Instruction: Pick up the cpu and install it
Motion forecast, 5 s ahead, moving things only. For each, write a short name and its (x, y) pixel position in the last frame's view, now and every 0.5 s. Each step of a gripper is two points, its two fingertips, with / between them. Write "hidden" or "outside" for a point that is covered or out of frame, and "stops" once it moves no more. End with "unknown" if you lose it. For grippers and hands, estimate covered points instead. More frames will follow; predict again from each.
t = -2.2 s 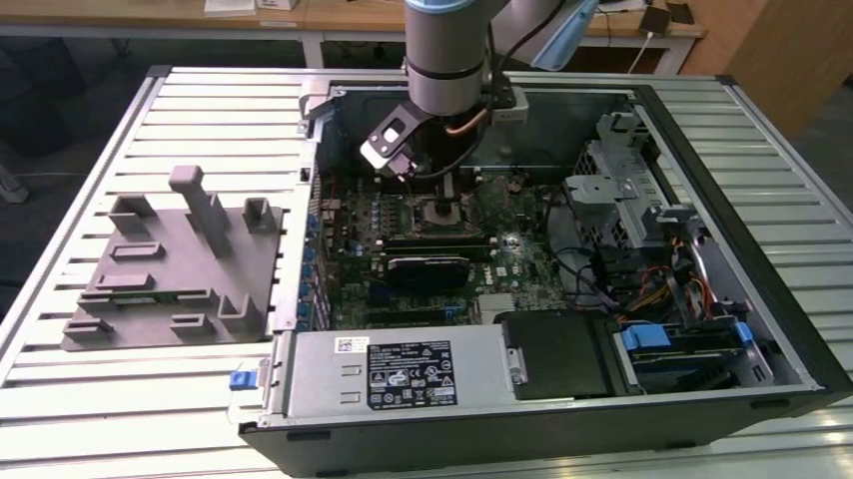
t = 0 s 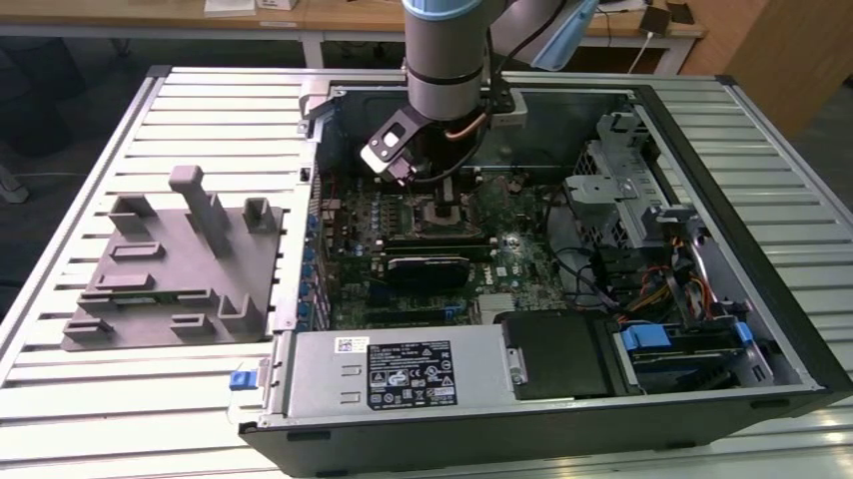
gripper: (442, 219)/(442, 219) (442, 219)/(442, 219) (442, 217)/(442, 217) (443, 213)/(443, 212) (443, 206)/(443, 206) (444, 200)/(444, 200) (445, 194)/(445, 194) stops

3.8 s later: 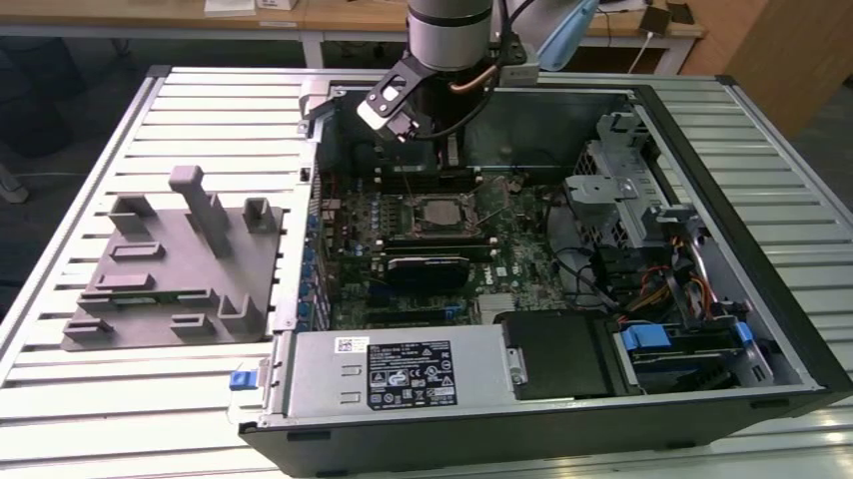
gripper: (445, 192)/(445, 191) (445, 192)/(445, 191) (446, 191)/(446, 190) (446, 189)/(446, 188) (447, 189)/(447, 188) (458, 189)/(458, 188) (471, 188)/(471, 188) (485, 188)/(485, 188) (498, 188)/(498, 187) (511, 188)/(511, 187) (517, 187)/(517, 187)

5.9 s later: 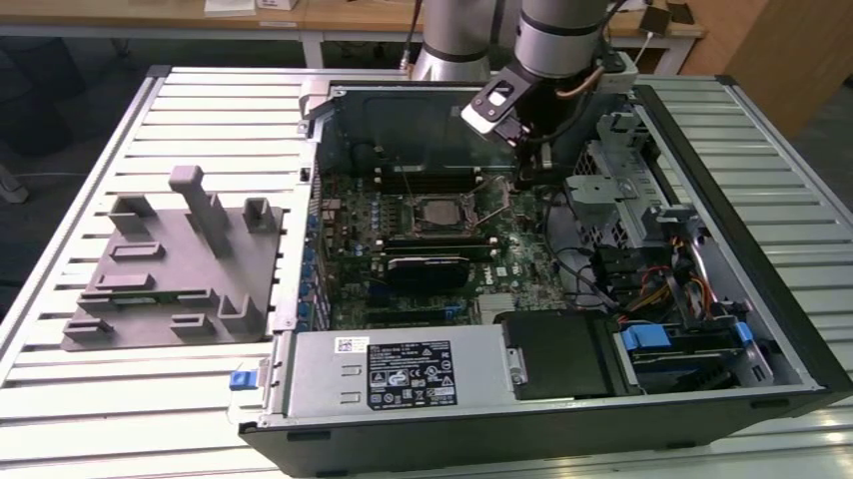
metal CPU socket retention bracket: (490, 202) (490, 202) (490, 202) (490, 202) (487, 201) (481, 199) (475, 197) (469, 196) (446, 205) (443, 210) (441, 212)
gripper: (519, 193)/(519, 193) (517, 196)/(517, 196) (517, 197)/(516, 197) (516, 198)/(516, 197) (513, 198)/(513, 197) (505, 198)/(505, 197) (494, 198)/(494, 198) (482, 198)/(481, 198) (475, 198)/(475, 198) stops

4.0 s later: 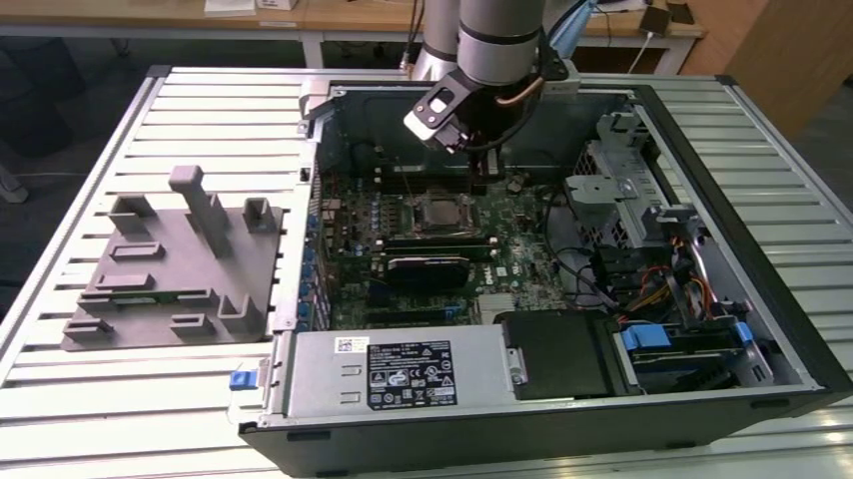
gripper: (475, 198)/(475, 198) (475, 198)/(475, 198) (473, 199)/(473, 198) (472, 199)/(472, 199) (469, 201)/(469, 201) (464, 204)/(464, 204) (459, 205)/(459, 205) (454, 206)/(454, 206) (448, 207)/(448, 207) (444, 209)/(444, 208) (440, 210)/(440, 210)

